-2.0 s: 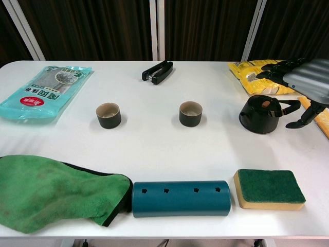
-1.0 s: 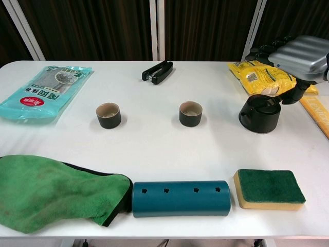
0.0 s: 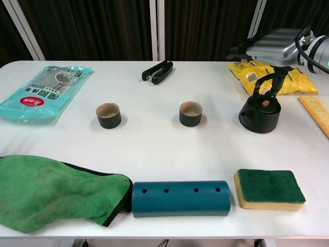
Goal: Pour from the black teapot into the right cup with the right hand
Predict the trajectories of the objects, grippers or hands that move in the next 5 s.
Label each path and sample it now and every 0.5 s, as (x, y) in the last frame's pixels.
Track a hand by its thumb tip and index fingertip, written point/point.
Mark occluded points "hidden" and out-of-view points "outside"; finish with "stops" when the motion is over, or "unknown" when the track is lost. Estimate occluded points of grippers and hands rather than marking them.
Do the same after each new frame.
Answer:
five-fingered robot hand: (259, 100)/(227, 58) (266, 101)/(231, 63) (270, 101)/(238, 67) (270, 102)/(238, 68) (268, 103)/(242, 78) (268, 107)/(251, 89) (271, 110)/(261, 95) (273, 115)/(269, 98) (270, 117)/(270, 96) (271, 119)/(269, 99) (273, 120)/(270, 100)

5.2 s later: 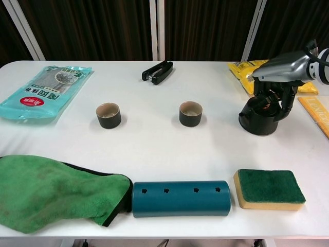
black teapot: (261, 112) (262, 113) (263, 114) (266, 117) (271, 119) (277, 116) (281, 108) (287, 105) (293, 99) (292, 100) (290, 98)
five-fingered robot hand: (274, 121)/(270, 100) (279, 125)/(266, 102) (279, 126)/(264, 104) (281, 125)/(272, 102) (282, 121)/(281, 97) (280, 115)/(286, 89) (279, 107)/(290, 80) (278, 102)/(292, 75) (275, 95)/(293, 69) (272, 93)/(292, 69) (268, 87)/(291, 68)

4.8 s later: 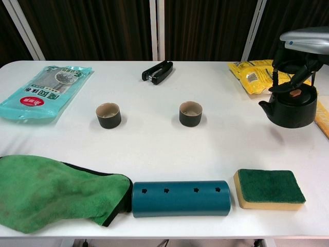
black teapot: (291, 100) (288, 95) (271, 84) (245, 74) (228, 77) (223, 80) (220, 83) (218, 84) (217, 83) (217, 82) (217, 80)
five-fingered robot hand: (269, 90)/(292, 70) (267, 83)/(290, 65) (250, 73)/(272, 58) (225, 65)/(245, 52) (208, 71)/(228, 56) (204, 77)/(223, 59) (201, 82)/(219, 64) (198, 85)/(215, 67) (197, 86)/(212, 69) stops

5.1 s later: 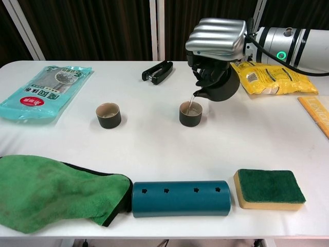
black teapot: (217, 79) (218, 79) (219, 79) (219, 80) (216, 76) (239, 77) (269, 93) (276, 108) (271, 115) stops
five-fingered robot hand: (196, 84)/(211, 67) (197, 85)/(211, 68) (197, 84)/(211, 67) (196, 84)/(212, 66) (195, 72)/(213, 56) (223, 63)/(246, 50) (255, 76)/(280, 64) (263, 92)/(288, 81) (258, 99)/(283, 90) (257, 105)/(273, 91) (256, 112)/(257, 91)

